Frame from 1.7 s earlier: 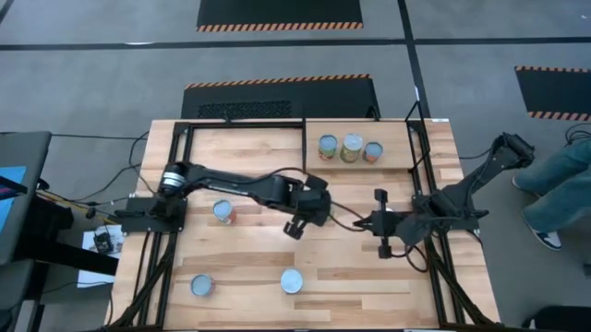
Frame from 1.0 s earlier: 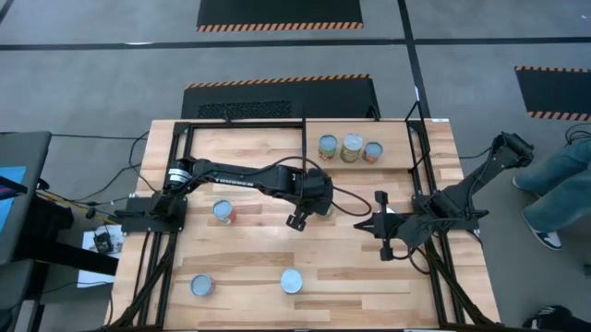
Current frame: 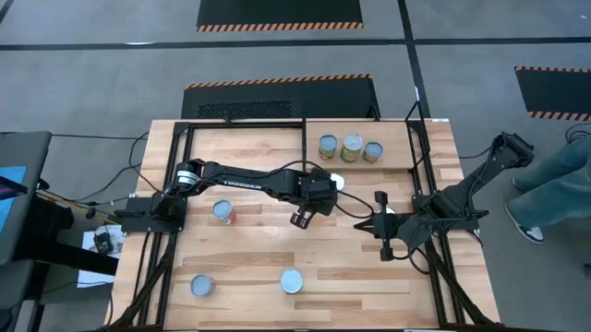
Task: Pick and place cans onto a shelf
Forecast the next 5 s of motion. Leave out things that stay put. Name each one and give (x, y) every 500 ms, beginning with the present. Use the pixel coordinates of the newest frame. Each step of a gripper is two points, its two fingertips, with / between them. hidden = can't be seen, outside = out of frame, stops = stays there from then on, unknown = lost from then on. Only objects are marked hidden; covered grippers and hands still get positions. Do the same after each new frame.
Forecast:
green-labelled can: (333, 184) (333, 184) (333, 184) (333, 184) (334, 184) (334, 182) hidden hidden (397, 149) stops
robot's left gripper: (318, 200)/(317, 201) (313, 199)/(313, 199) (276, 196)/(276, 196) (266, 191)/(266, 191) stops
robot's right gripper: (355, 228)/(355, 228) (352, 217)/(352, 217) (340, 197)/(340, 195) (339, 194)/(340, 185) (338, 190)/(338, 182) (338, 186)/(338, 186) (368, 186)/(368, 186) (397, 164)/(397, 164) (396, 150)/(396, 150) stops

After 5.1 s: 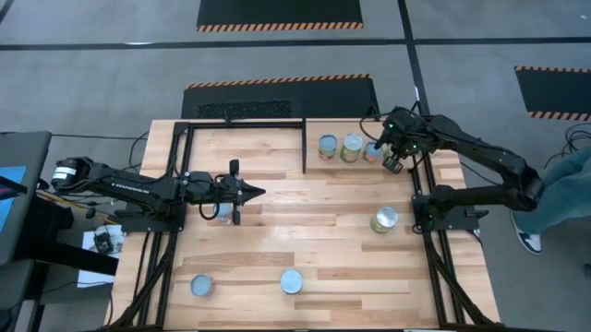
robot's right gripper: (394, 149)/(394, 149) (393, 150)/(393, 150) (395, 148)/(395, 148) (394, 149)/(395, 148) (393, 150)/(395, 147) (395, 148)/(396, 146) (384, 184)/(384, 184) (384, 230)/(386, 225) (386, 225)/(390, 215) (384, 222)/(384, 221) (369, 197)/(369, 197)

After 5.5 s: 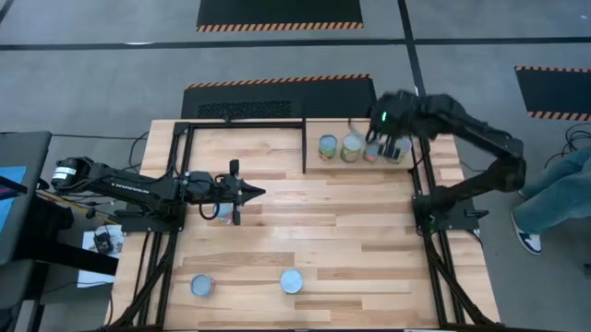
green-labelled can: hidden (385, 116) (390, 125) (392, 128) stops
robot's left gripper: (266, 191)/(266, 191) (266, 191)/(266, 191) (266, 191)/(266, 191) (266, 191)/(266, 191) (266, 191)/(266, 191) (266, 191)/(266, 191) (266, 191)/(266, 191) (266, 191)/(266, 191) (266, 191)/(266, 191) (265, 193)/(265, 193) (256, 224)/(256, 224)
robot's right gripper: (386, 126)/(386, 126) (388, 115)/(388, 115) (391, 123)/(391, 123) (393, 125)/(393, 125) (393, 131)/(393, 131) (393, 131)/(393, 131) (392, 135)/(393, 132) (393, 135)/(394, 131) (392, 132)/(394, 129) (364, 140)/(364, 139) (340, 185)/(340, 184)

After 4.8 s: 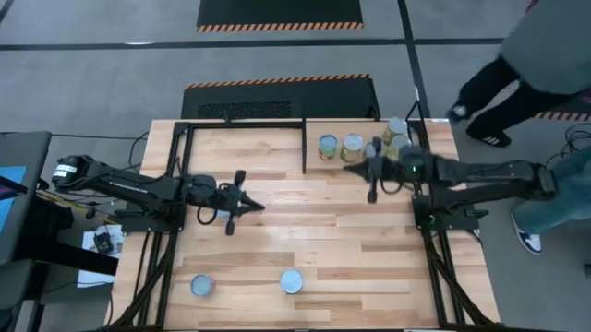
small blue and red can: (202, 285) (202, 285) (202, 285) (202, 286) (202, 287) (201, 287) (219, 281) (273, 237) (309, 210) (315, 210) (314, 208)
robot's left gripper: (265, 208)/(265, 208) (227, 247)/(227, 247) (207, 257)/(206, 265) (204, 266)/(202, 273) (205, 269)/(204, 277) (205, 274)/(203, 281) (220, 271)/(220, 271) (276, 209)/(276, 209) (308, 199)/(308, 199) (312, 198)/(312, 199) (320, 193)/(320, 197)
robot's right gripper: (344, 168)/(344, 168) (336, 201)/(336, 201) (331, 205)/(331, 204) (331, 205)/(331, 204) (331, 205)/(331, 204) (331, 205)/(331, 204) (331, 205)/(331, 204) (333, 207)/(333, 206) (342, 214)/(342, 213) stops

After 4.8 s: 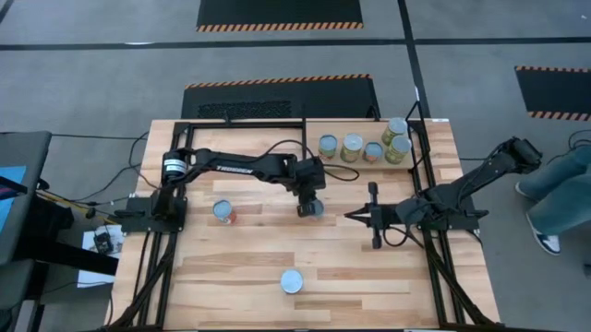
small blue and red can: (314, 208) (314, 208) (314, 208) (314, 208) (309, 207) (306, 206) (306, 203) (307, 197) (309, 199) hidden hidden
robot's left gripper: (315, 195)/(315, 199) (314, 199)/(314, 200) (272, 198)/(272, 198) (263, 195)/(263, 196) stops
robot's right gripper: (345, 217)/(345, 216) (343, 216)/(343, 213) (323, 219)/(322, 210) (317, 217)/(316, 208) (318, 219)/(317, 212) (327, 222)/(327, 215) (314, 216)/(319, 209) (306, 208)/(311, 201) (305, 205)/(306, 204) (338, 204)/(338, 204) (350, 203)/(350, 202)

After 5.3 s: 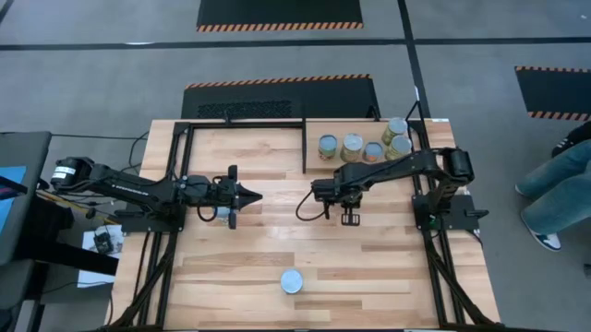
small blue and red can: hidden hidden hidden (355, 201) (355, 201) hidden hidden (368, 123) (367, 122) (367, 124) (369, 127)
robot's right gripper: (352, 202)/(352, 201) (363, 211)/(363, 210) (359, 207)/(358, 200) (342, 211)/(342, 210) (354, 209)/(356, 201) (355, 210)/(357, 201) (352, 206)/(352, 205) (357, 142)/(358, 142) (365, 117)/(365, 117) (361, 126)/(361, 126) (362, 127)/(362, 127)

